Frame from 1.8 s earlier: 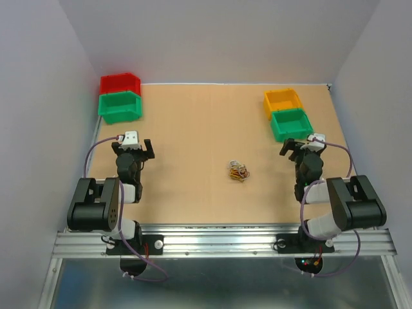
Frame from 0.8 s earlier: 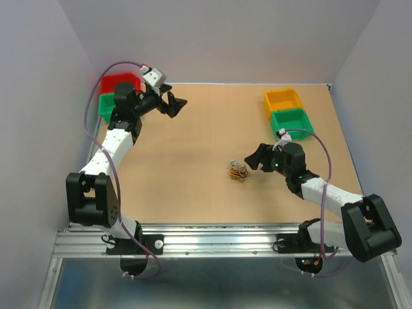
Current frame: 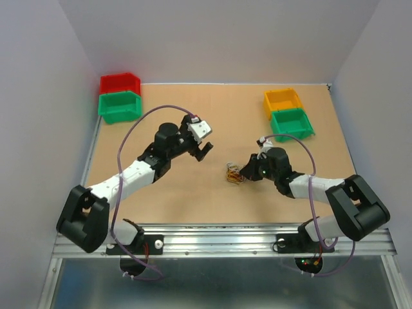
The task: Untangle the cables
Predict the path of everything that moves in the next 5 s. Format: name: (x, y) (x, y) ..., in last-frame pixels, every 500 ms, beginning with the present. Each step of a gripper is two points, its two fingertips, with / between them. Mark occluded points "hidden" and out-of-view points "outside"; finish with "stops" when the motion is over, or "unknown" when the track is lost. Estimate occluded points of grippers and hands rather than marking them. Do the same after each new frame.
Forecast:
white cable: (233, 170) (234, 170) (236, 169) (234, 166) (218, 148) (206, 135) (213, 145) (219, 154) (192, 123) (191, 120) (217, 149)
white cable: (234, 171) (236, 171) (237, 170) (235, 167) (219, 149) (207, 136) (214, 146) (221, 156) (199, 129) (194, 124) (219, 153)
yellow cable: (234, 174) (235, 174) (237, 173) (234, 169) (218, 151) (207, 138) (214, 148) (221, 158) (195, 136) (189, 130) (217, 157)
yellow cable: (236, 174) (238, 173) (239, 172) (236, 169) (221, 151) (209, 139) (217, 149) (225, 159) (231, 146) (241, 150) (237, 158)
brown and red cable bundle: (236, 174) (238, 173) (239, 172) (236, 168) (220, 150) (209, 139) (217, 152) (225, 166) (211, 141) (223, 148) (228, 161)
robot's left gripper: (200, 128)/(213, 145) (203, 126)/(215, 144) (225, 153)/(230, 173) (235, 164)/(235, 164) (211, 130)/(211, 130) (207, 131)/(207, 131) (226, 153)/(226, 153) (220, 149)/(220, 149) (171, 111)/(171, 111) (176, 112)/(176, 112) (222, 146)/(223, 148)
robot's right gripper: (239, 172)/(239, 172) (238, 163)/(238, 163) (237, 162)/(237, 162) (238, 159)/(238, 159) (267, 152)/(267, 152) (255, 161)/(268, 162) (232, 171)/(241, 162) (233, 163)/(233, 163) (257, 151)/(257, 151) (274, 152)/(277, 153) (249, 165)/(262, 163)

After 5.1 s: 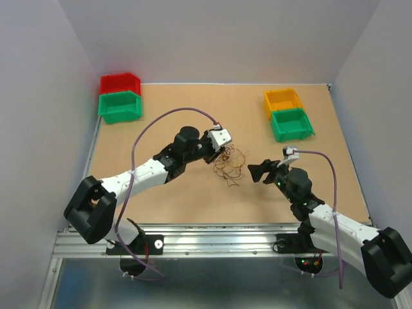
red bin: (120, 86) (120, 86) (120, 86) (120, 85) (120, 84) (120, 86) (115, 100) (122, 114) stops
green bin: (120, 107) (120, 107) (120, 107) (119, 106) (119, 105) (120, 108) (123, 121) (129, 138) (128, 141) stops
white cable: (223, 156) (206, 158) stops
white cable: (225, 160) (211, 166) stops
yellow cable: (224, 164) (216, 171) stops
robot's left gripper: (221, 143)/(225, 150) (180, 110)/(197, 123) (138, 94)/(152, 110) (119, 95)/(130, 111) (121, 107)/(129, 118) (123, 114)/(127, 119) (130, 121)/(131, 124) (136, 143)/(137, 145) (130, 138)/(134, 152) (130, 109)/(139, 130) (198, 105)/(212, 123)
robot's right gripper: (249, 164)/(263, 162) (249, 162)/(263, 160) (248, 163)/(261, 160) (247, 164)/(260, 160) (246, 164)/(260, 160) (247, 163)/(260, 160) (246, 164)/(259, 161) (245, 165)/(258, 161) (245, 166)/(258, 162) (240, 170)/(253, 166) (233, 162)/(242, 161)

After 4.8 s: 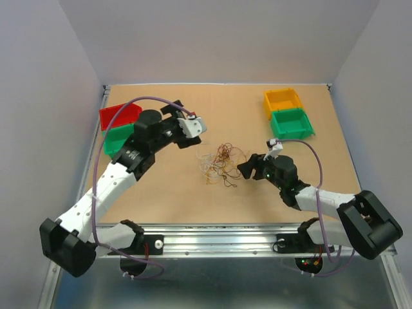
white cable: (205, 158) (206, 159) (208, 160) (211, 162) (213, 165) (228, 159) (229, 160) (223, 161) (222, 161) (220, 161) (218, 160)
white cable: (210, 166) (210, 166) (212, 167) (214, 169) (215, 170) (229, 162) stops
yellow cable: (215, 171) (215, 171) (215, 172) (216, 173) (216, 174) (230, 164) (228, 165) (223, 169) stops
yellow cable: (234, 161) (233, 153) (233, 143) (234, 133) (234, 130) (251, 101) (256, 104) (252, 127) (257, 154) (268, 174) (274, 185)
brown and red cable bundle: (227, 163) (228, 163) (229, 162) (229, 162) (231, 163) (238, 138) (243, 143) (241, 159) (244, 170) (247, 176) (248, 179)
robot's left gripper: (182, 106)/(194, 128) (194, 111)/(210, 125) (190, 113)/(209, 128) (213, 126)/(225, 148) (238, 130)/(244, 147) (243, 146)/(247, 157) (234, 139)/(240, 148) (219, 121)/(231, 137) (213, 123)/(225, 137) (203, 123)/(214, 136) (199, 140)/(206, 148)
robot's right gripper: (237, 166)/(248, 164) (234, 155)/(234, 155) (238, 117)/(238, 117) (236, 112)/(236, 112) (232, 111)/(232, 111) (257, 55)/(257, 55) (265, 58)/(265, 58) (251, 96)/(251, 96) (267, 124)/(269, 123) (254, 142)/(270, 143) (263, 141)/(279, 142)

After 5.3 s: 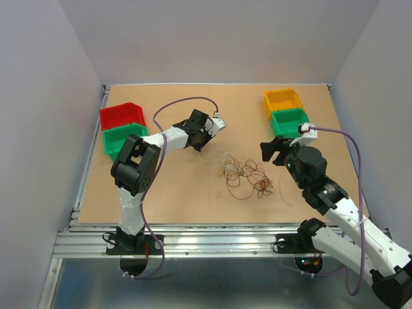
white cable: (218, 160) (213, 154) (196, 128) (166, 117) (155, 114) (137, 121) (136, 114) (130, 110) (116, 110) (119, 115) (126, 116)
white cable: (229, 164) (229, 164) (224, 160) (216, 156) stops
yellow cable: (227, 169) (227, 169) (223, 166) (215, 163) stops
robot's left gripper: (202, 145)/(203, 146) (196, 126)/(196, 126) (168, 76)/(168, 76) (153, 46)/(153, 46) (149, 44)/(149, 44) (130, 54)/(130, 54) (106, 60)/(106, 60) (102, 59)/(102, 59) (88, 49)/(88, 49) (102, 71)/(102, 71) (112, 103)/(112, 103)
robot's right gripper: (262, 142)/(278, 143) (258, 143)/(275, 143) (233, 152)/(247, 145) (206, 163)/(215, 153) (202, 154)/(211, 146) (206, 151)/(216, 142) (208, 151)/(218, 142) stops

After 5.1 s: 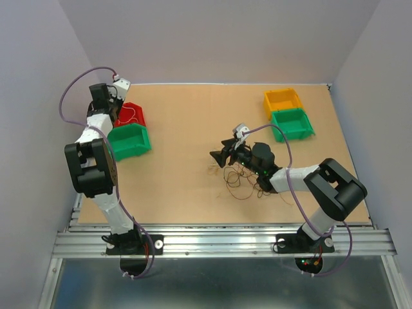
white cable: (127, 117) (129, 119) (128, 126) stops
white cable: (216, 158) (216, 158) (216, 158) (217, 158) (219, 158) (224, 156) (228, 157) (229, 159) (228, 159) (228, 157) (209, 124)
yellow cable: (216, 164) (216, 164) (216, 164) (216, 164) (218, 162) (225, 160) (230, 161) (231, 161) (231, 161) (231, 160) (226, 134)
robot's left gripper: (114, 109)/(114, 109) (117, 117)/(119, 118) (109, 99)/(122, 107) (193, 117)/(201, 130) (201, 124)/(210, 136) (208, 129)/(215, 142) (213, 135)/(219, 148) (215, 137)/(220, 150) (215, 138)/(220, 153) (223, 148)/(224, 150) (200, 112)/(200, 112)
robot's right gripper: (210, 151)/(220, 142) (210, 151)/(220, 142) (214, 151)/(225, 143) (220, 155)/(232, 149) (222, 150)/(228, 147) (224, 145)/(224, 145) (228, 146)/(228, 146) (228, 150)/(228, 150) (229, 150)/(229, 150) (229, 150)/(229, 150) (241, 145)/(241, 145)

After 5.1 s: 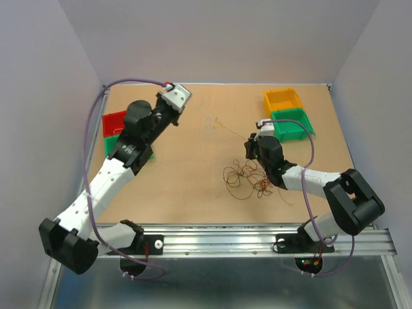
white cable: (204, 116) (120, 117) (126, 117) (129, 117) (125, 119) (125, 121) stops
yellow cable: (225, 128) (238, 147) (230, 149) (225, 151) (225, 151) (225, 151) (224, 151) (221, 152) (220, 154) (220, 156) (221, 158)
robot's left gripper: (186, 96)/(186, 96) (92, 67)/(92, 67) (81, 63)/(81, 63) (96, 66)/(96, 66) (98, 81)/(98, 81) (113, 110)/(113, 110) (122, 118)/(122, 118) (113, 106)/(123, 112) (184, 100)/(195, 115) (207, 129)/(217, 145) (216, 131)/(224, 148)
robot's right gripper: (246, 143)/(246, 143) (258, 136)/(258, 136) (253, 138)/(253, 138) (251, 138)/(251, 138) (251, 139)/(251, 139) (250, 139)/(250, 139) (248, 139)/(248, 139) (247, 140)/(247, 140) (238, 141)/(238, 141) stops

